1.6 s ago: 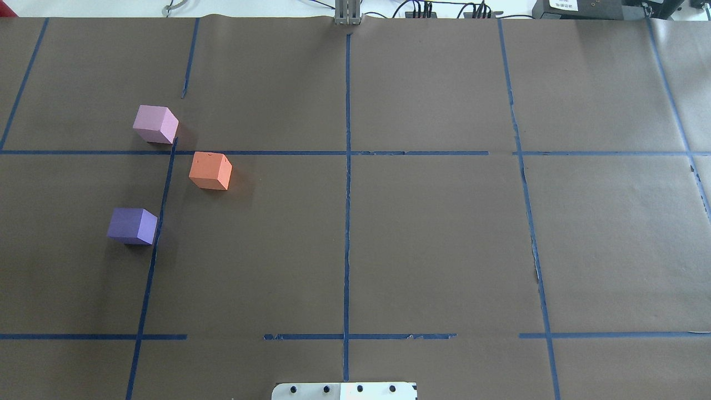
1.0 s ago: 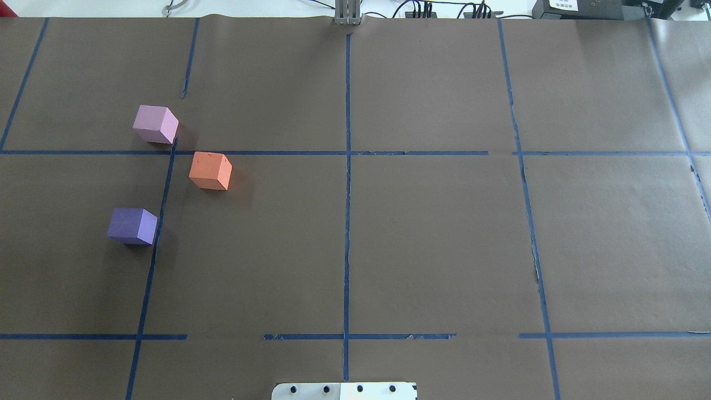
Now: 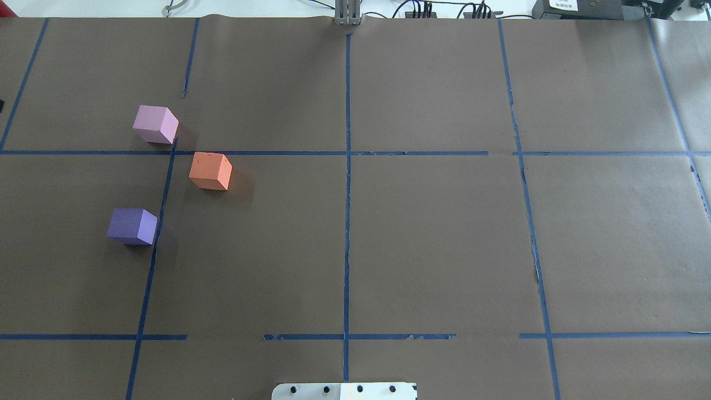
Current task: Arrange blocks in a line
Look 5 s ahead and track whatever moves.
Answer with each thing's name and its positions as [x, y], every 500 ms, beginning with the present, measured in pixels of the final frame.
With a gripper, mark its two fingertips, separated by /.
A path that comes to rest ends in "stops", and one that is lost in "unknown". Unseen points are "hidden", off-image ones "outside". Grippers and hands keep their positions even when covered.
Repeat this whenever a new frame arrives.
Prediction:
orange block: [211, 171] [211, 171] [211, 171] [211, 171] [211, 171] [211, 171] [211, 171] [211, 171] [211, 171] [213, 169] [199, 164]
robot's left gripper: outside/[34, 104] [77, 103]/[123, 108] [120, 127]/[164, 133] [153, 151]/[194, 155] [170, 166]/[210, 168] [179, 175]/[219, 176] [180, 174]/[219, 175] [185, 172]/[223, 173] [187, 171]/[225, 171] [199, 169]/[228, 169] [196, 153]/[219, 152]

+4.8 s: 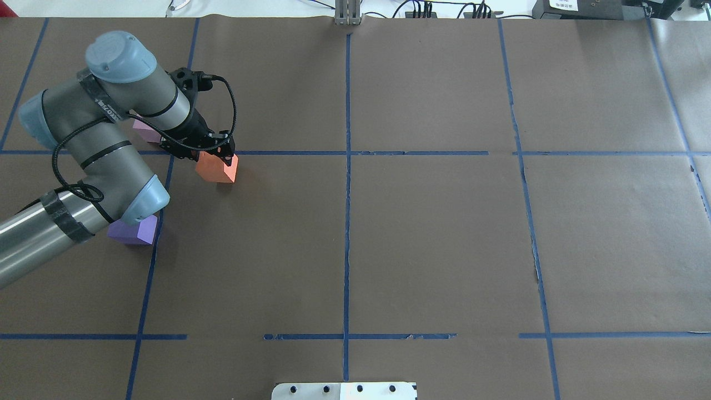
orange block: [217, 164] [172, 162] [127, 161] [92, 159] [102, 162] [125, 172] [139, 180] stops
robot's left gripper: [203, 163]/[226, 162] [166, 129]/[191, 130] [104, 132]/[131, 136] [75, 155]/[101, 158] [91, 160]/[115, 160] [118, 172]/[141, 172] [126, 179]/[149, 179] [120, 180]/[149, 180] [114, 175]/[153, 175] [62, 128]/[104, 129] outside

